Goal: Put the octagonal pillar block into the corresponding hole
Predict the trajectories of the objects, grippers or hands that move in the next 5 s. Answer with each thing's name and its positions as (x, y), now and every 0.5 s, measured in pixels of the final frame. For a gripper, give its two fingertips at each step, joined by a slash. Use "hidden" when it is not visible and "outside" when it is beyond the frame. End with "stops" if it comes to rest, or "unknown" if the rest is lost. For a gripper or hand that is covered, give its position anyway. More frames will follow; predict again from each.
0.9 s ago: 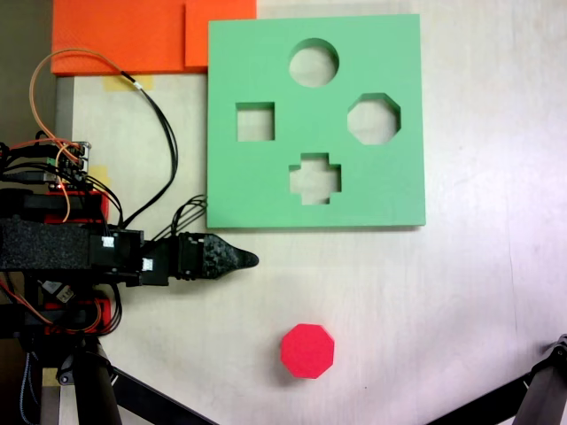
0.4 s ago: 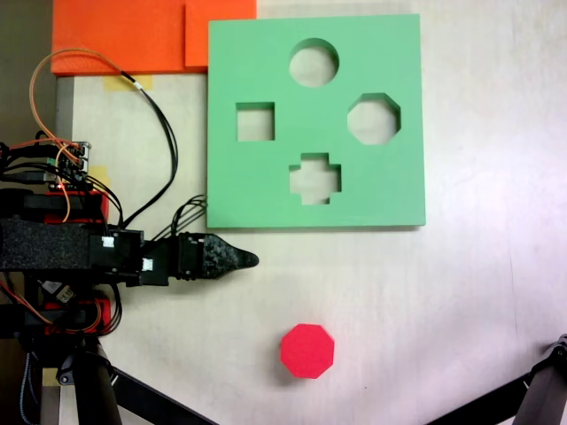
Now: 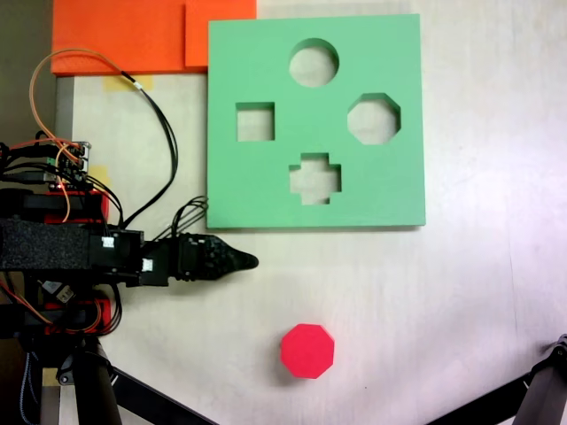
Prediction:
red octagonal pillar block: (307, 351) (307, 351) (307, 351) (307, 351) (307, 351) (308, 350) (312, 336) (323, 284) (334, 231) (346, 187) (360, 154)
black robot gripper: (257, 261)/(258, 262) (235, 264)/(237, 310) (254, 287)/(251, 340) (273, 310)/(265, 370) (297, 323)/(288, 387) (306, 325)/(296, 386) (312, 313)/(303, 362) (323, 260)/(312, 309) (333, 207)/(321, 257) (345, 163)/(333, 213) (358, 131)/(349, 182)

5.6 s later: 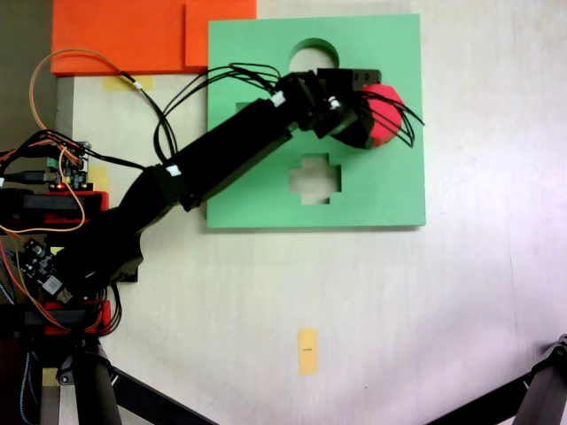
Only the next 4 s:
red octagonal pillar block: (376, 115) (378, 109) (362, 110) (362, 111) (375, 109) (379, 110) (375, 113) stops
black robot gripper: (375, 93)/(369, 144) (377, 87)/(375, 141) (358, 88)/(356, 141) (357, 87)/(363, 140) (368, 86)/(379, 139) (371, 88)/(384, 140) (357, 87)/(376, 146) (310, 100)/(342, 168) (281, 214)/(291, 234)

